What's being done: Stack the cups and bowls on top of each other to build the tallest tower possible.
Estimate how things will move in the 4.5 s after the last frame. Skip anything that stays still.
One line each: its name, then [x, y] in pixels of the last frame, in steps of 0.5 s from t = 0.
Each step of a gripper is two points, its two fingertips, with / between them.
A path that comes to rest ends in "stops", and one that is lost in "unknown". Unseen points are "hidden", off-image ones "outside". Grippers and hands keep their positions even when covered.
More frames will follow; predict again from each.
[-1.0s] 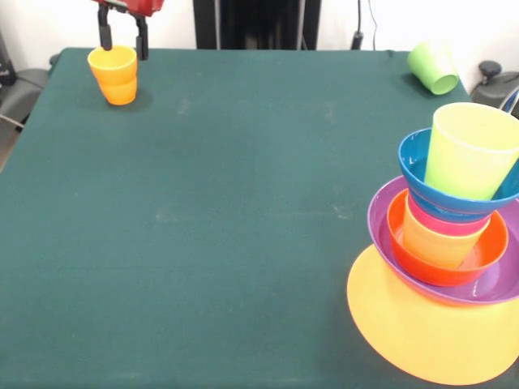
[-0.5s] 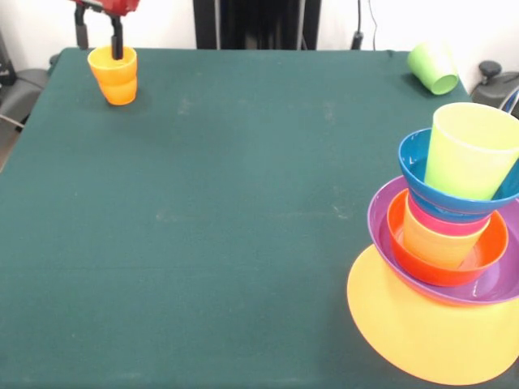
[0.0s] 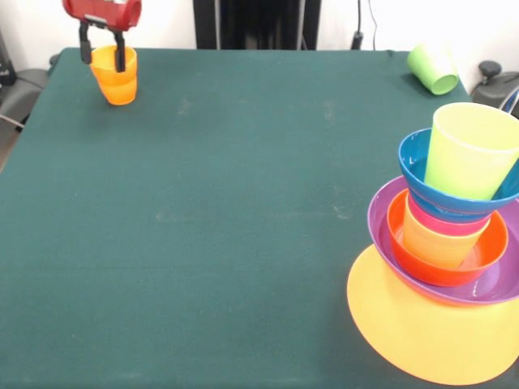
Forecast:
robot gripper: [87, 63]/[121, 71] [116, 62]/[148, 69] [123, 57]/[155, 63] [122, 55]/[153, 62] [125, 59]/[157, 68] [126, 60]/[159, 70] [126, 60]/[157, 70] [120, 62]/[151, 68] [130, 63]/[139, 67] [131, 64]/[140, 69]

